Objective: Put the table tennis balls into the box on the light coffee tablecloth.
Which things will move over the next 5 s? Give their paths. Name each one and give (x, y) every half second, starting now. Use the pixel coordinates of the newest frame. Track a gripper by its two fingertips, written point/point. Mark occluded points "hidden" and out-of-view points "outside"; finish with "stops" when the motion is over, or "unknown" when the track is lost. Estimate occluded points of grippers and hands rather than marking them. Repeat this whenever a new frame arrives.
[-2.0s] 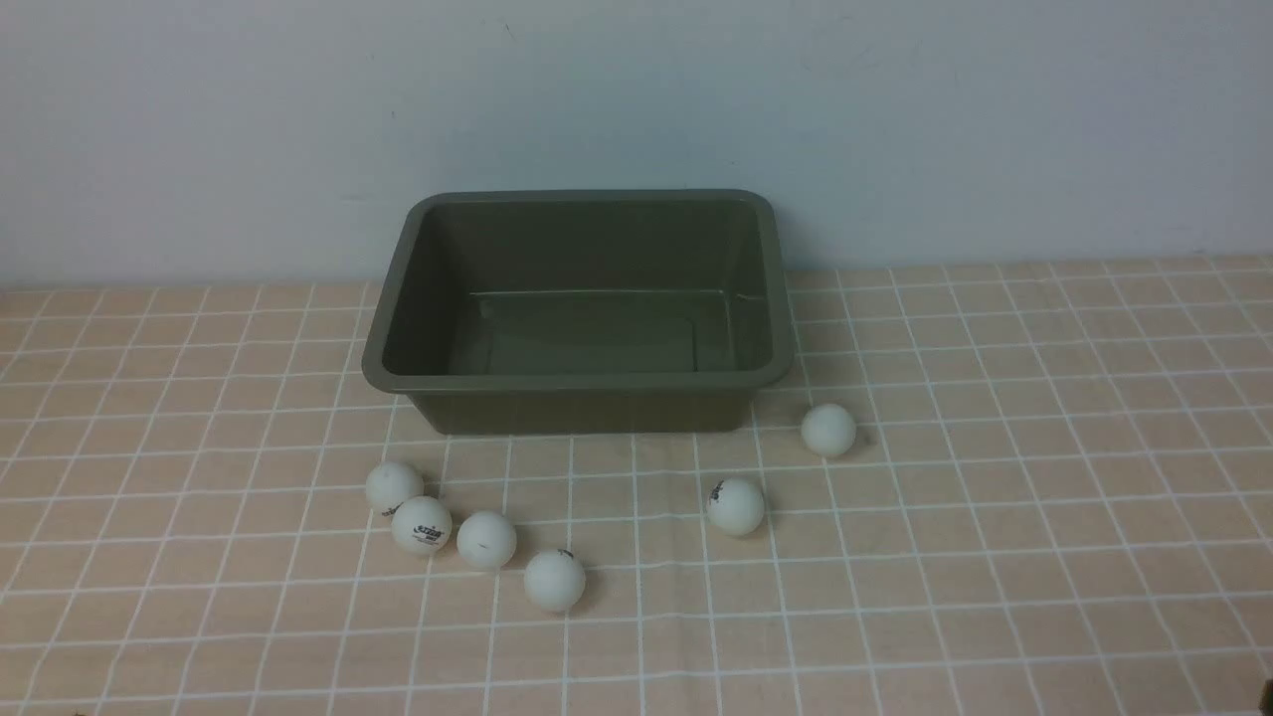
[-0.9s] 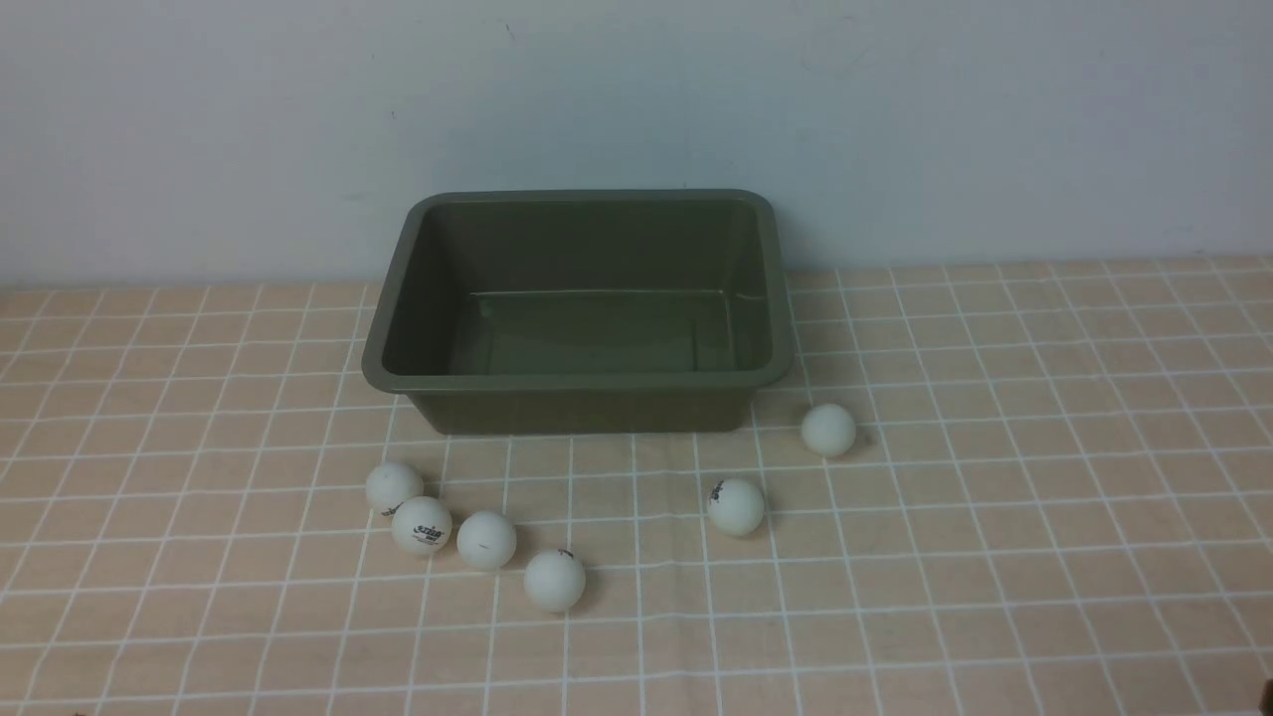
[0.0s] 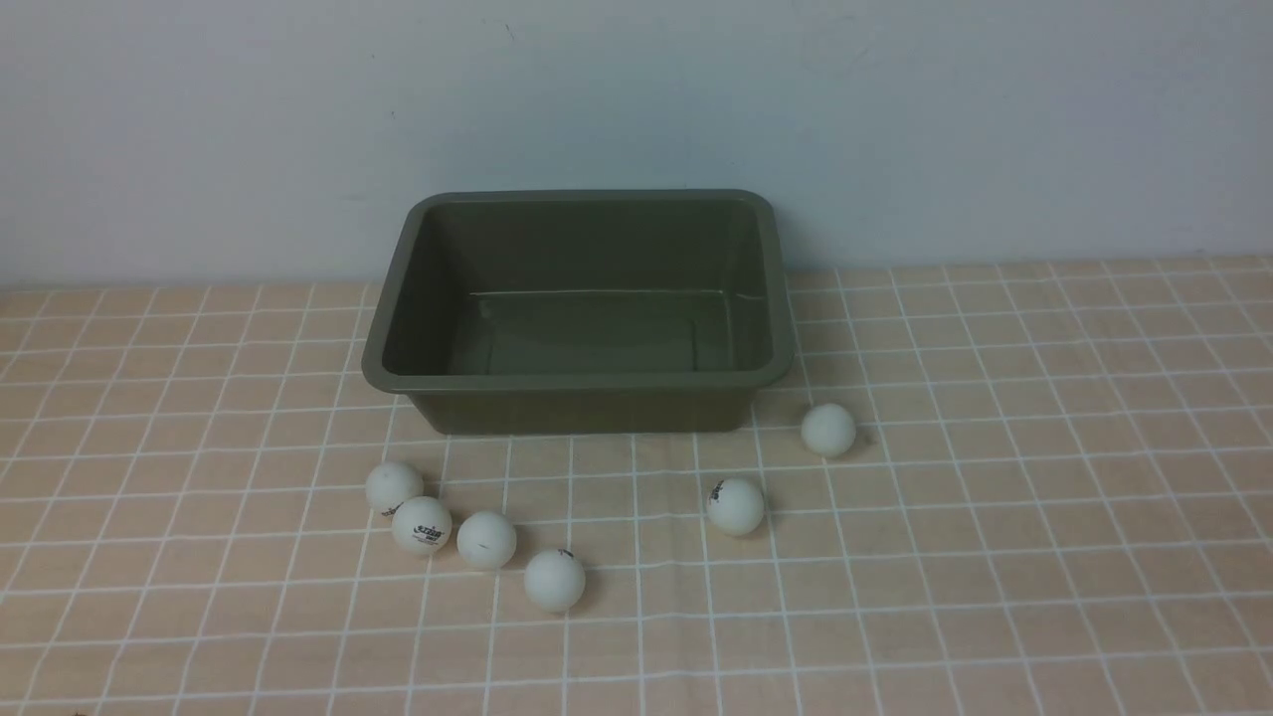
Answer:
white table tennis ball: (829, 430) (829, 430) (829, 430) (829, 430) (829, 430) (829, 430) (829, 430) (832, 430) (835, 430) (837, 434) (853, 392)
robot's left gripper: outside outside outside/(64, 660) outside/(40, 590) (26, 544)/(100, 562) (20, 515)/(94, 531) (17, 510)/(92, 526) (21, 516)/(95, 532) (22, 516)/(96, 533) (39, 543)/(111, 561) (39, 543)/(111, 561)
robot's right gripper: outside outside outside outside (1132, 620)/(1181, 575) (1009, 406)/(1049, 374) (864, 397)/(896, 368) (825, 422)/(855, 400) (823, 443)/(853, 420) (811, 431)/(849, 406) (833, 394)/(862, 374)

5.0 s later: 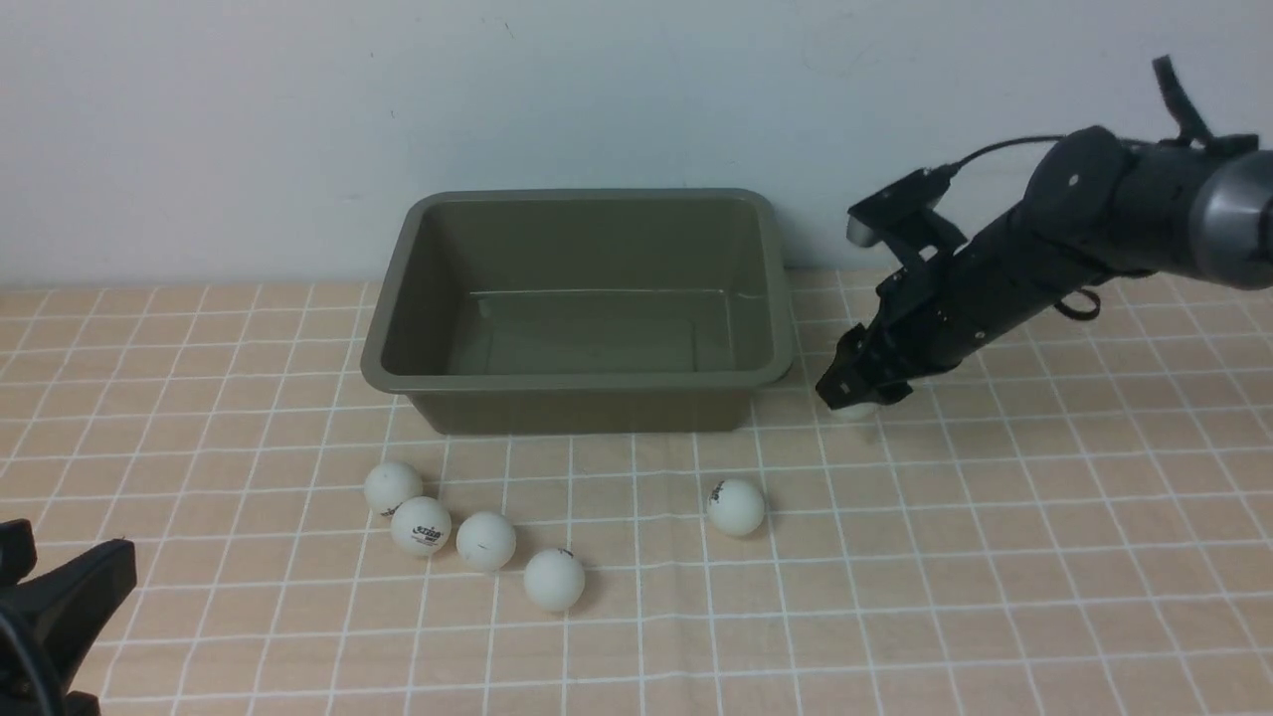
white table tennis ball: (853, 392) (732, 261) (723, 295) (714, 329) (705, 313) (711, 318) (712, 333) (709, 345) (702, 339) stops
white table tennis ball: (736, 507) (736, 507) (736, 507) (736, 507) (736, 507) (736, 507) (740, 511) hidden hidden (773, 441) (687, 307)
robot's left gripper: (39, 543)/(111, 561) (39, 543)/(111, 561) (46, 556)/(118, 575) (47, 556)/(118, 575) (47, 556)/(118, 575) (48, 558)/(119, 576) (56, 573)/(126, 592) (56, 573)/(126, 592) (56, 574)/(126, 594) (61, 583)/(130, 603) (67, 582)/(136, 601)
robot's right gripper: (833, 394)/(862, 374) (714, 255)/(742, 236) (695, 262)/(734, 229) (912, 113)/(967, 83) (865, 351)/(916, 338) (712, 473)/(769, 440) (722, 506)/(780, 482) (720, 508)/(778, 487) (709, 518)/(751, 497) (776, 485)/(815, 454) (674, 303)/(710, 272)

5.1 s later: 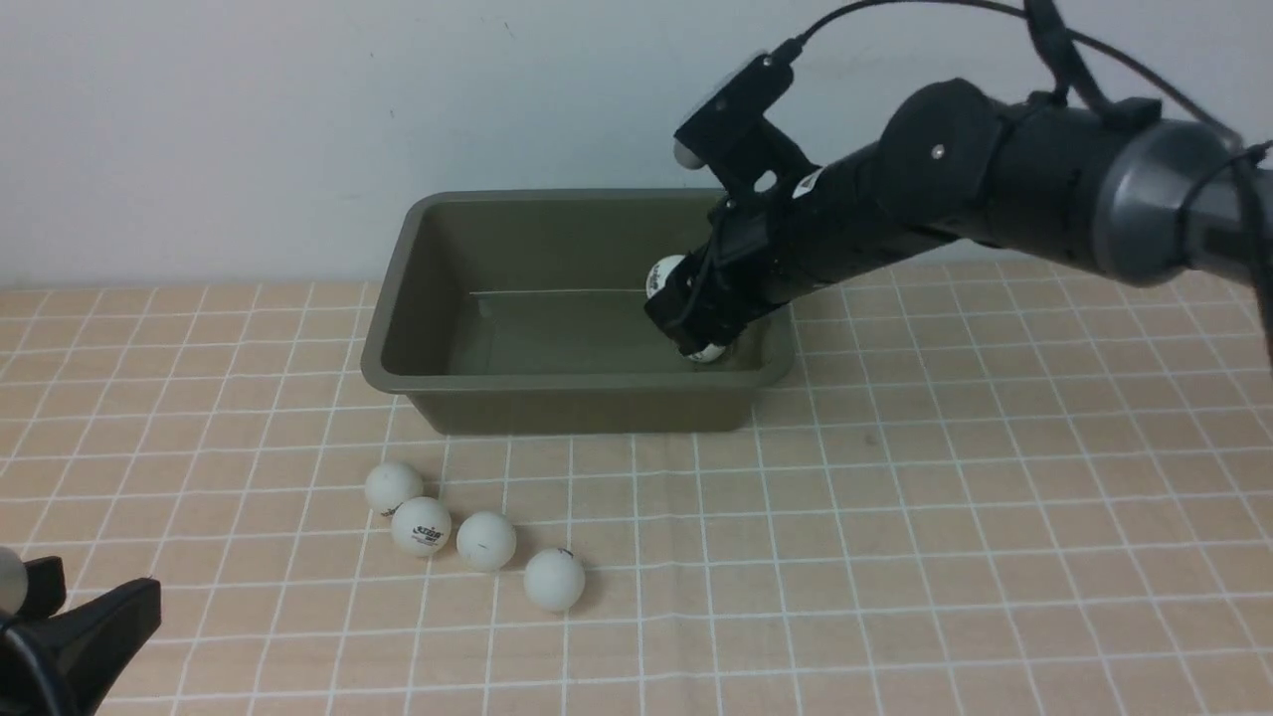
white table tennis ball: (670, 280) (656, 390) (625, 386) (625, 389) (638, 389) (648, 388) (646, 388) (639, 388) stops
white table tennis ball: (394, 489) (394, 489) (394, 489) (394, 489) (394, 489) (394, 489) (393, 488) (390, 483) (375, 482) (345, 360) (405, 358)
robot's left gripper: (67, 582)/(137, 601) (70, 585)/(139, 604) (99, 608)/(164, 628) (186, 461)/(239, 482) (252, 386)/(300, 415) (323, 443)/(371, 450) (365, 445)/(409, 456) (382, 451)/(424, 471) (372, 451)/(401, 466) (331, 350)/(363, 367) (444, 258)/(468, 277)
robot's right gripper: (662, 310)/(695, 277) (642, 287)/(695, 230) (823, 56)/(894, 10) (851, 106)/(921, 51) (856, 118)/(925, 60) (855, 111)/(924, 52) (853, 98)/(923, 40) stops

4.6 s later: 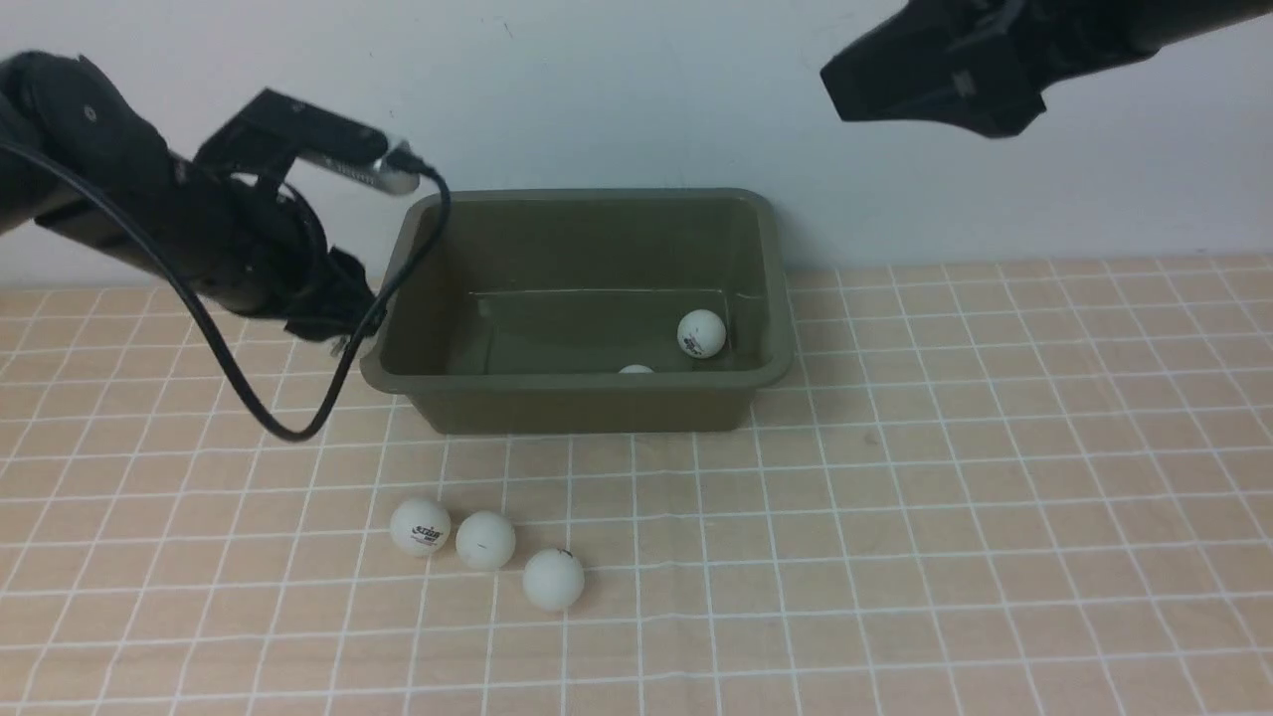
white table tennis ball: (338, 330) (421, 365) (471, 386) (539, 392) (538, 391) (537, 390) (513, 390) stops
white table tennis ball: (422, 525) (422, 525) (422, 525) (422, 525) (422, 525) (422, 525) (422, 525) (421, 525) (413, 522) (399, 472) (448, 306)
robot's left gripper: (343, 302)/(376, 319) (443, 241)/(471, 263) (272, 217)/(309, 236) (278, 294)/(305, 303) (307, 490)/(341, 509) (354, 482)/(392, 499) (392, 482)/(429, 496) (392, 477)/(429, 491) (404, 500)/(439, 513) (387, 475)/(416, 490) (444, 261)/(473, 275)
robot's right gripper: (847, 89)/(918, 33) (847, 94)/(918, 39) (848, 106)/(918, 52) (848, 102)/(917, 45) (851, 111)/(919, 53) (845, 106)/(914, 50) (834, 117)/(901, 62) (832, 105)/(900, 51) (831, 103)/(900, 49) (830, 96)/(899, 41) (812, 99)/(880, 46)

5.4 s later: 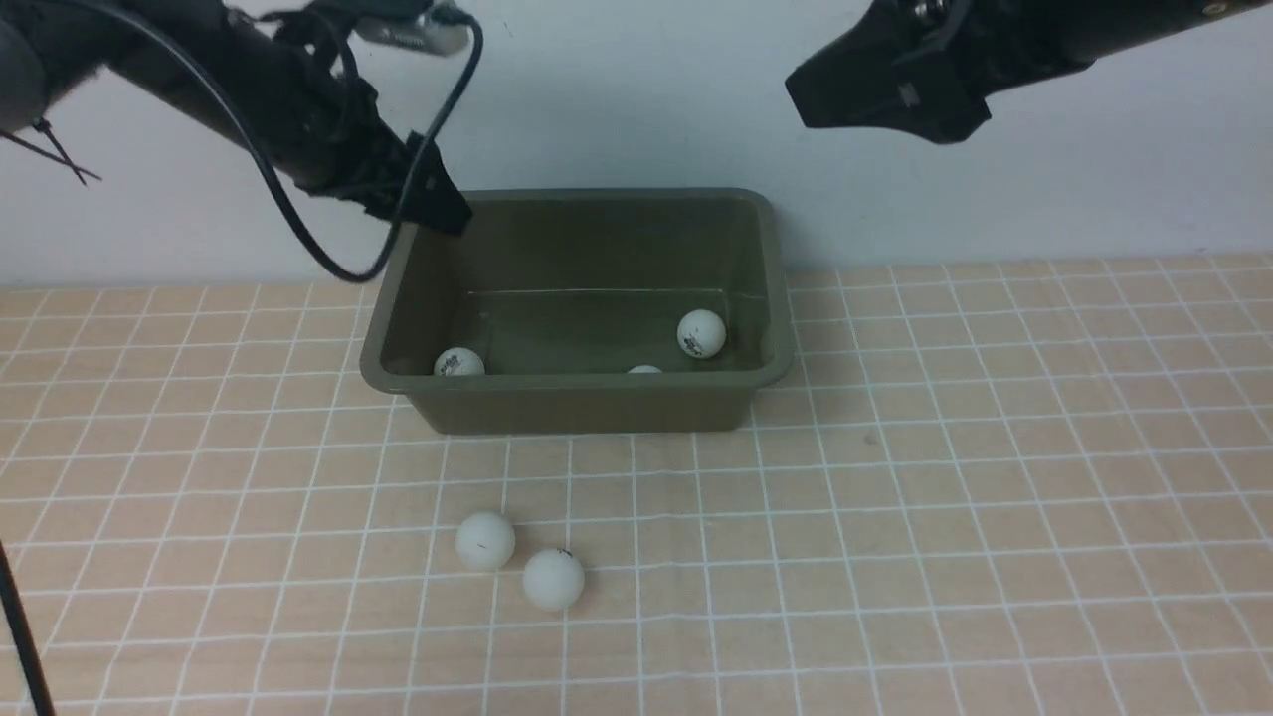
white table tennis ball: (459, 370) (468, 341) (471, 337) (473, 344) hidden hidden hidden (475, 348) stops
white table tennis ball: (485, 541) (485, 541) (485, 541) (485, 541) (489, 544) (511, 495) (538, 432) (533, 321) (544, 371) (545, 393) hidden
robot's left gripper: (417, 197)/(459, 213) (364, 138)/(404, 144) (353, 481)/(394, 500) (445, 493)/(488, 518) (459, 487)/(520, 520) (478, 516)/(518, 538) (511, 481)/(545, 499) (547, 251)/(579, 273) (529, 226)/(578, 259) (454, 287)/(482, 301) (510, 580)/(544, 606)
robot's right gripper: (811, 96)/(879, 42) (823, 99)/(891, 42) (825, 100)/(892, 42) (822, 104)/(890, 48) (822, 109)/(890, 53) (823, 116)/(890, 60) (823, 113)/(890, 57) (825, 126)/(891, 71) stops

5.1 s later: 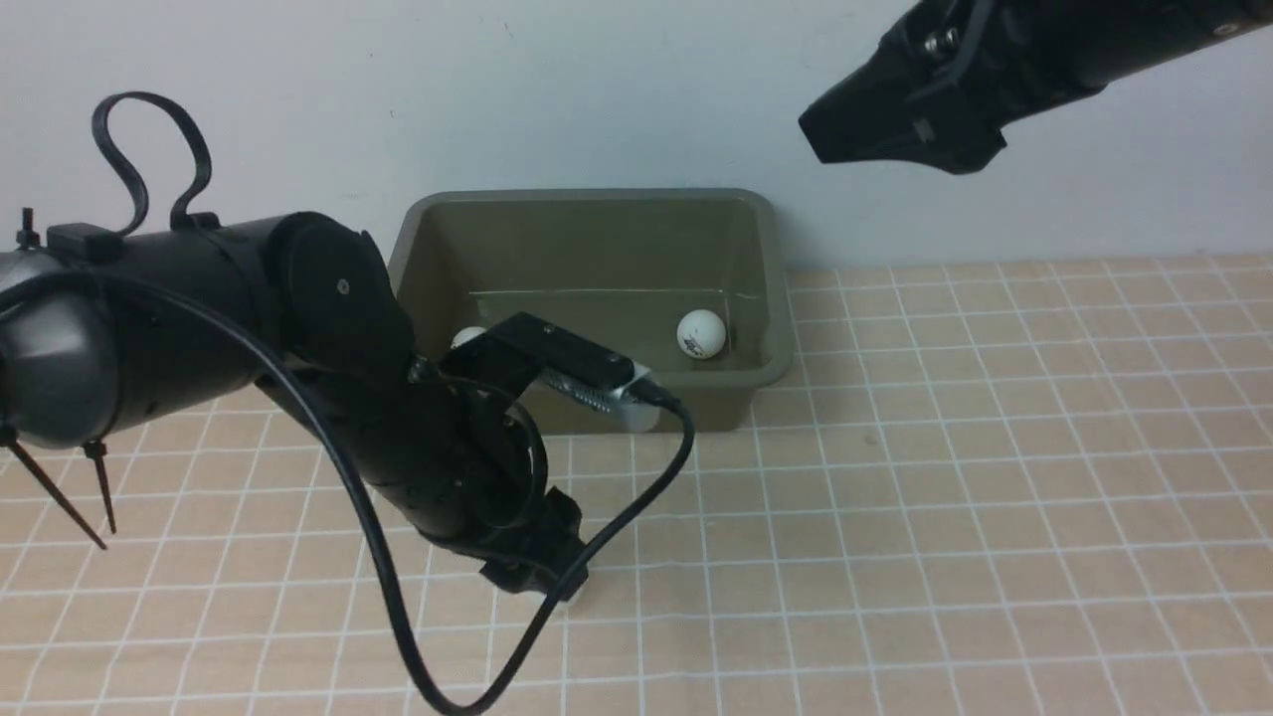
white table tennis ball: hidden hidden hidden (508, 388) (477, 386) hidden (559, 389) (568, 388) (561, 389) (545, 390) (531, 390)
white table tennis ball: (555, 579) (555, 578) (589, 479) (625, 334) (641, 317) (706, 288) stops
robot's left gripper: (526, 558)/(568, 590) (541, 551)/(592, 581) (573, 519)/(609, 539) (605, 242)/(640, 266) (502, 163)/(558, 191) (306, 186)/(359, 213) (165, 121)/(230, 155) (203, 122)/(267, 154) (278, 131)/(337, 159) (303, 130)/(360, 159) (331, 134)/(387, 160)
robot's right gripper: (824, 132)/(889, 74) (827, 145)/(890, 87) (825, 139)/(889, 82) (825, 135)/(889, 78) (825, 137)/(889, 79) (823, 124)/(887, 66) outside outside outside (1219, 529)/outside (1172, 669)/(1262, 597)

